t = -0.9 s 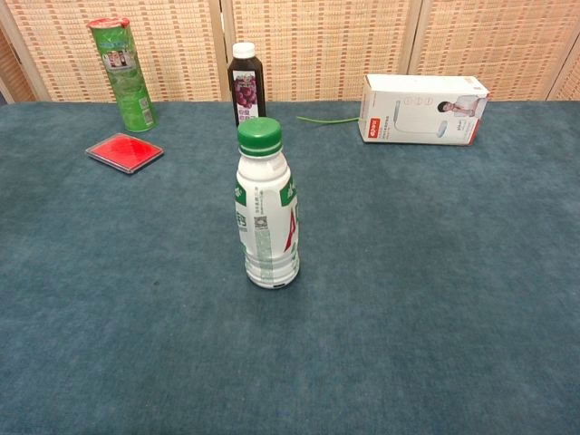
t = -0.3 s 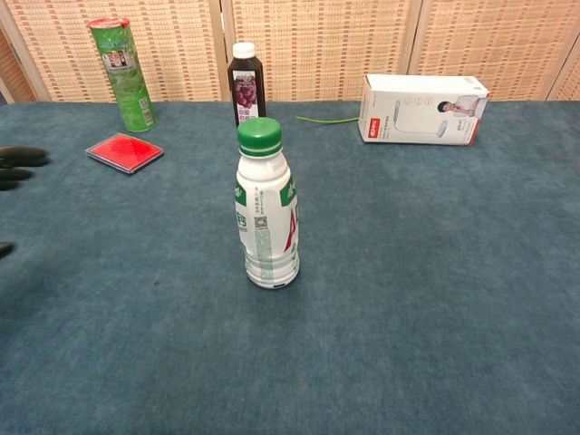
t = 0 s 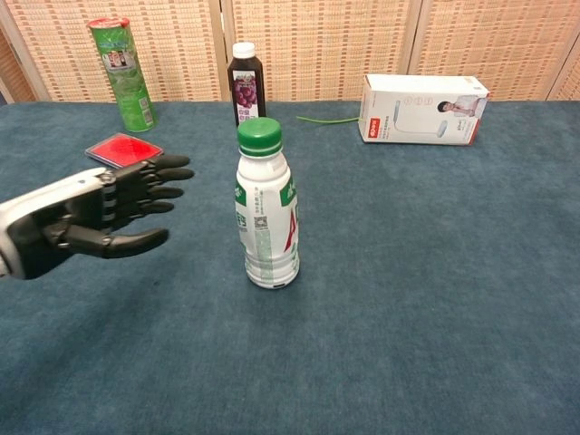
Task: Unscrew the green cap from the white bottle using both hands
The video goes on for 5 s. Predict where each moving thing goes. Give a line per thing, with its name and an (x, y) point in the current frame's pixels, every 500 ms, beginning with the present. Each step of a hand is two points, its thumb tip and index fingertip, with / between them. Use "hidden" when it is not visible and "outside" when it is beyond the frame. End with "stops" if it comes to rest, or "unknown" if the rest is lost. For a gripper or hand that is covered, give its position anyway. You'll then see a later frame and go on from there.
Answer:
white bottle with green label: (267, 214) (267, 214) (271, 215) (273, 220) (275, 223) (275, 222) (279, 222) stops
green bottle cap: (259, 133) (259, 133) (268, 135) (273, 137) (278, 140) (279, 139) (286, 139) (287, 138) (293, 141) stops
left robot hand: (166, 235)/(188, 160) (247, 234)/(257, 165) (291, 227)/(295, 169) (303, 223)/(299, 180) (306, 226)/(301, 187) (307, 227)/(301, 188) (311, 234)/(304, 195) (312, 234)/(305, 196) (315, 237)/(308, 201) (317, 239)/(310, 206) (316, 241)/(309, 208)
right robot hand: outside outside outside (554, 101)/(480, 12) (468, 136)/(398, 83) (398, 168)/(335, 129) (362, 180)/(315, 149) (357, 178)/(315, 148) (352, 178)/(296, 137) (342, 182)/(274, 133) (351, 180)/(281, 129)

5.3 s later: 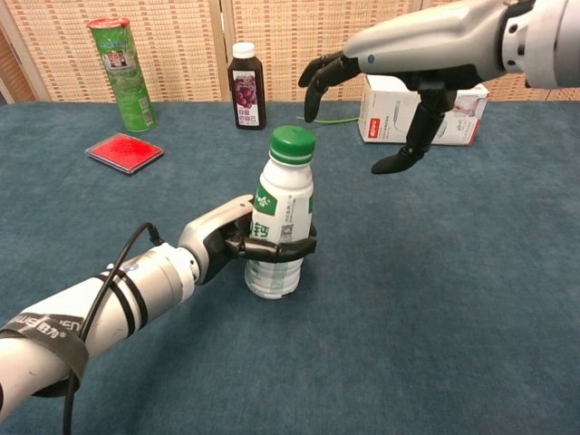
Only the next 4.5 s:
white bottle with green label: (281, 223) (284, 223) (285, 223) (284, 223) (285, 224) (281, 222) (254, 211) (254, 208) (251, 202) (250, 205)
green bottle cap: (293, 141) (298, 140) (300, 140) (299, 141) (301, 143) (319, 115) (433, 114) (442, 188) (414, 227) (403, 230)
left robot hand: (314, 243)/(306, 208) (315, 245)/(308, 209) (316, 246)/(308, 210) (315, 246)/(308, 210) (316, 248)/(309, 212) (313, 249)/(306, 212) (289, 238)/(282, 211) (288, 237)/(287, 205) (288, 233)/(282, 188) (284, 228)/(273, 169)
right robot hand: (374, 169)/(309, 120) (363, 179)/(295, 127) (342, 173)/(278, 122) (328, 162)/(279, 120) (318, 161)/(283, 129) (332, 133)/(304, 100) (445, 132)/(416, 100) (482, 175)/(435, 135) (481, 185)/(416, 122) (485, 168)/(416, 91)

